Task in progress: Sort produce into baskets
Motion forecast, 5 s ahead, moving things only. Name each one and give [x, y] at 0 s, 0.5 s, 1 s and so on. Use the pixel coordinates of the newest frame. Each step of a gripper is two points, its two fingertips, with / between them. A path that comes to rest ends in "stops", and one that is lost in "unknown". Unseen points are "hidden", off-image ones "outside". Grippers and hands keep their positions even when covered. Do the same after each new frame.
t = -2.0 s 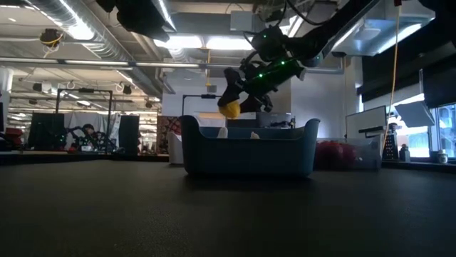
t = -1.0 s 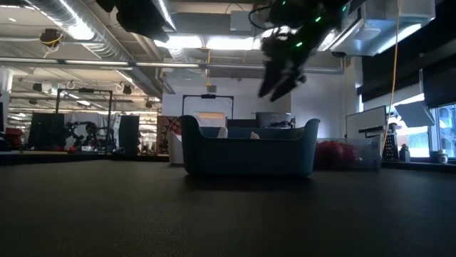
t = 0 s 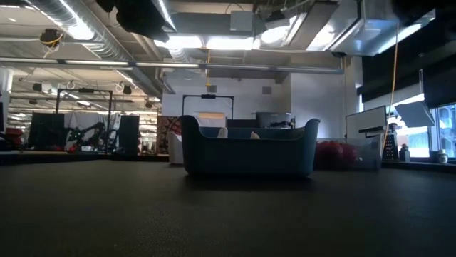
garlic bulb: hidden hidden hidden hidden hidden hidden hidden hidden [321, 71] [301, 88] hidden
right gripper: outside outside outside outside outside outside outside outside [314, 61]/[331, 57] [294, 80]/[314, 74] [304, 97]/[321, 90]

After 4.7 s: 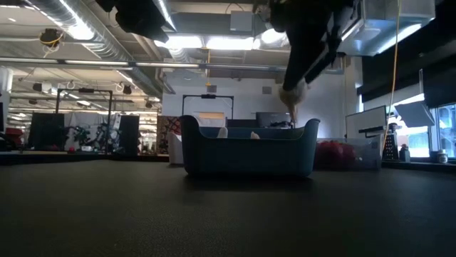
right gripper: [286, 90]/[307, 84] [315, 102]/[330, 94] [365, 110]/[375, 104] outside outside outside outside outside outside outside outside

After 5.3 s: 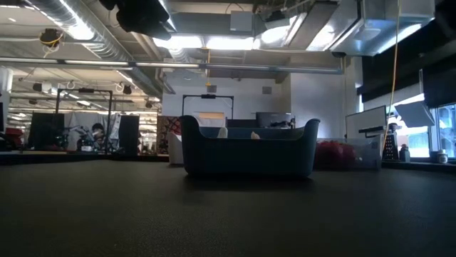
round red fruit: hidden [404, 67] [363, 76] [363, 101] [363, 126] [363, 151] stops
left gripper: [168, 40]/[171, 36] [168, 40]/[171, 36] [168, 40]/[171, 36] [168, 40]/[171, 37] [169, 40]/[171, 37] [169, 41]/[172, 37] [169, 36]/[172, 34] [168, 31]/[173, 30] [149, 22]/[151, 18] [121, 30]/[123, 26] [105, 34]/[106, 29]
right gripper: outside [403, 68]/[415, 61] [357, 72]/[372, 68] [356, 94]/[373, 91] [354, 117]/[374, 114] [353, 139]/[375, 137] [320, 96]/[334, 102] [287, 54]/[293, 66] [292, 37]/[294, 40] [301, 23]/[303, 27] [331, 53]/[332, 57]

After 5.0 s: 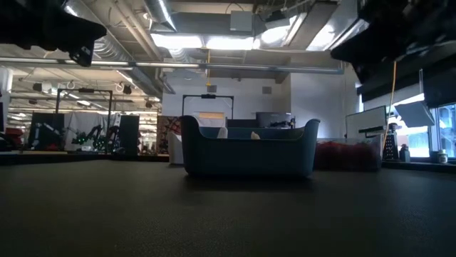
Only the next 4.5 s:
left gripper: [105, 34]/[106, 29] [107, 42]/[108, 38] [98, 34]/[98, 30] [104, 51]/[105, 47] [111, 57]/[112, 53] stops
right gripper: [331, 53]/[332, 57] [361, 55]/[362, 59] [370, 54]/[371, 58] stops

